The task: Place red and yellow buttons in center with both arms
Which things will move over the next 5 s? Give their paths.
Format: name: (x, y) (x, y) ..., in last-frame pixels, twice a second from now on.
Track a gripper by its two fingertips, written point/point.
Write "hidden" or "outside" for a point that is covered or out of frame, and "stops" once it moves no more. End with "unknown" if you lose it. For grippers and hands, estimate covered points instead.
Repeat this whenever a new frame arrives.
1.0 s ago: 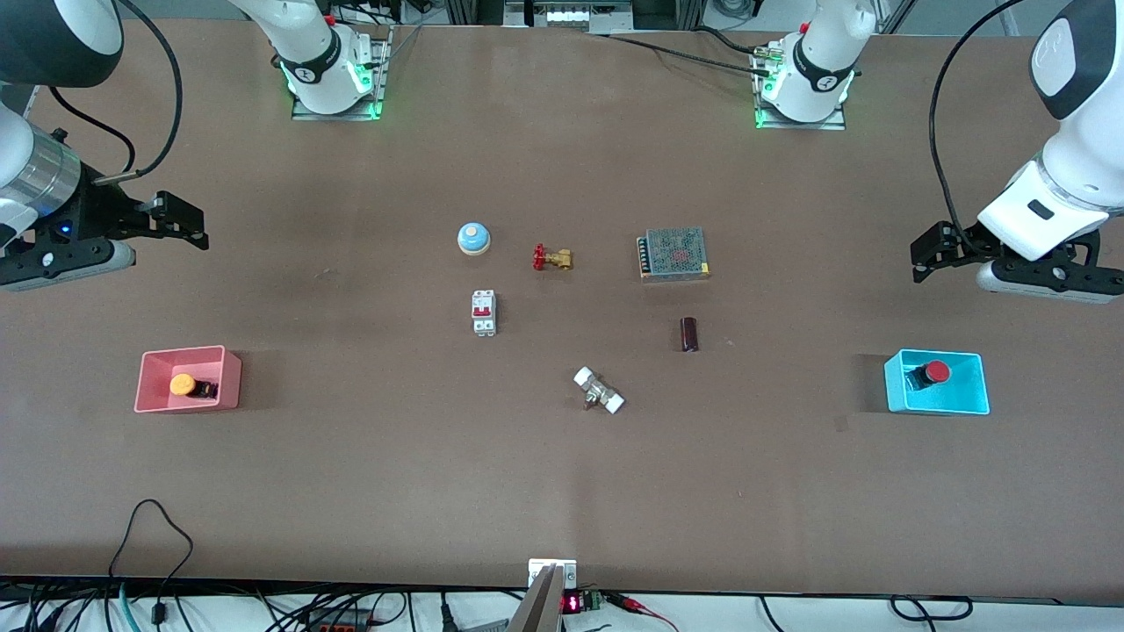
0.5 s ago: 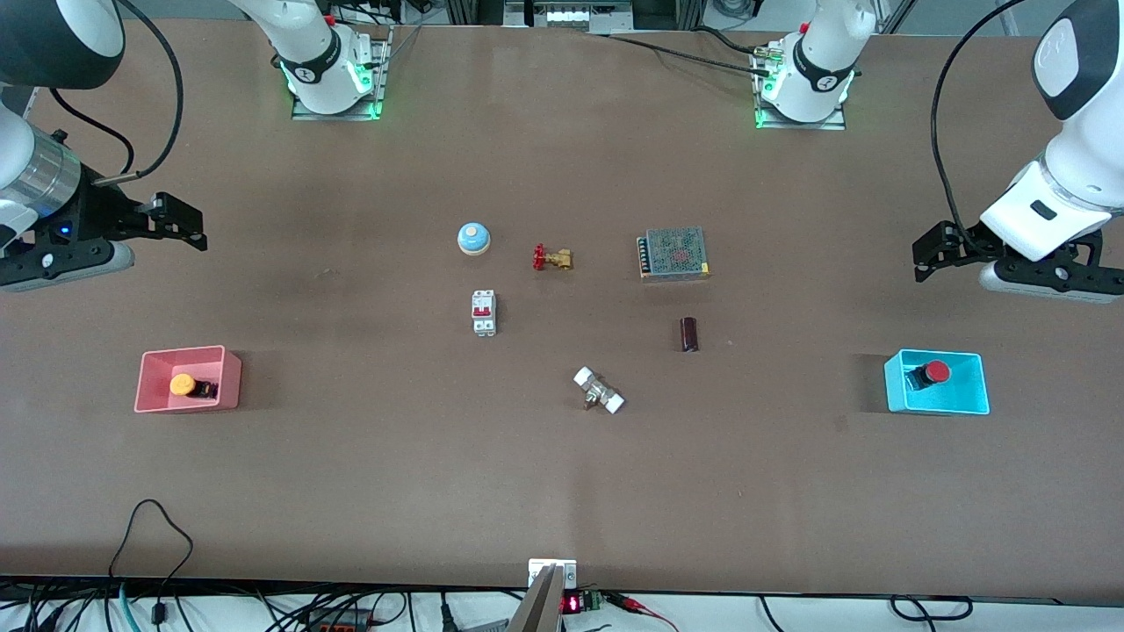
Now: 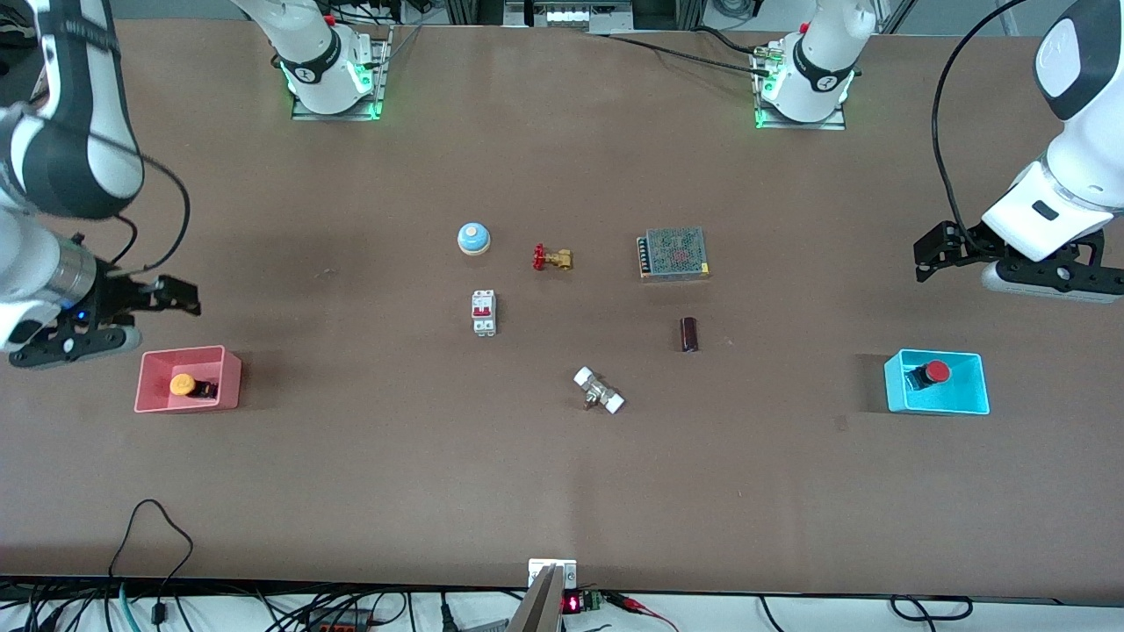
yellow push button: (191, 386) (191, 386) (191, 386) (191, 386) (191, 386) (191, 386) (190, 388) (189, 389) (214, 370) (255, 338) (295, 310)
robot's left gripper: (921, 276)/(990, 285) (921, 276)/(990, 285) (921, 276)/(990, 285) (921, 276)/(990, 285) (921, 276)/(990, 284) (919, 274)/(989, 282) (898, 274)/(962, 283) (958, 325)/(1022, 326) (951, 370)/(1008, 372) (920, 376)/(971, 377) (911, 377)/(959, 380)
robot's right gripper: (136, 321)/(197, 308) (128, 370)/(186, 358) (136, 390)/(191, 377) (144, 391)/(197, 378) (152, 393)/(204, 380) (156, 392)/(207, 380) (163, 391)/(205, 381) (172, 390)/(200, 383) (173, 388)/(194, 382) (165, 324)/(187, 317) (299, 309)/(319, 305)

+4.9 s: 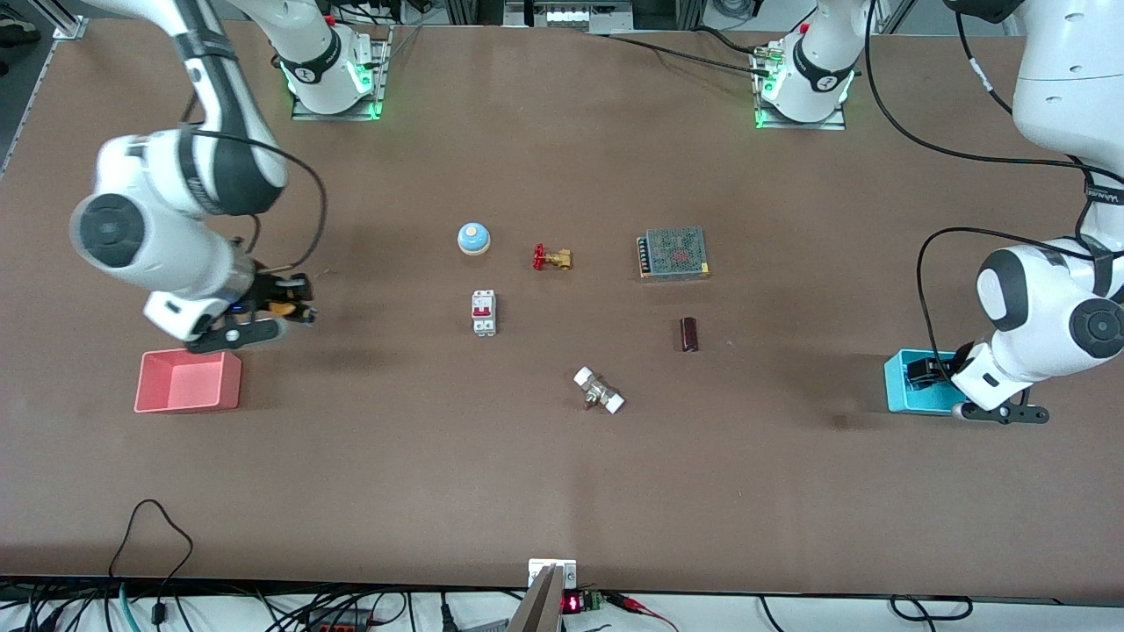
yellow push button: (290, 311) (320, 306) (351, 302) (366, 300) stops
red push button: (929, 374) (937, 373) (945, 371) (886, 359) (810, 346) (776, 344) (768, 342) stops
robot's left gripper: (913, 378)/(961, 381) (917, 377)/(937, 378) (944, 379)/(964, 380) (865, 352)/(886, 355) (798, 340)/(816, 343) (764, 341)/(782, 343) (755, 342)/(790, 345) (778, 346)/(829, 350) (845, 347)/(906, 350) (904, 312)/(974, 319) (918, 278)/(991, 287)
robot's right gripper: (281, 308)/(302, 304) (349, 304)/(368, 301) (355, 301)/(373, 298) (357, 301)/(377, 298) (352, 301)/(383, 296) (332, 308)/(380, 301) (228, 298)/(285, 291) (113, 277)/(180, 272) (114, 238)/(181, 232) (112, 245)/(183, 239) (117, 251)/(188, 244)

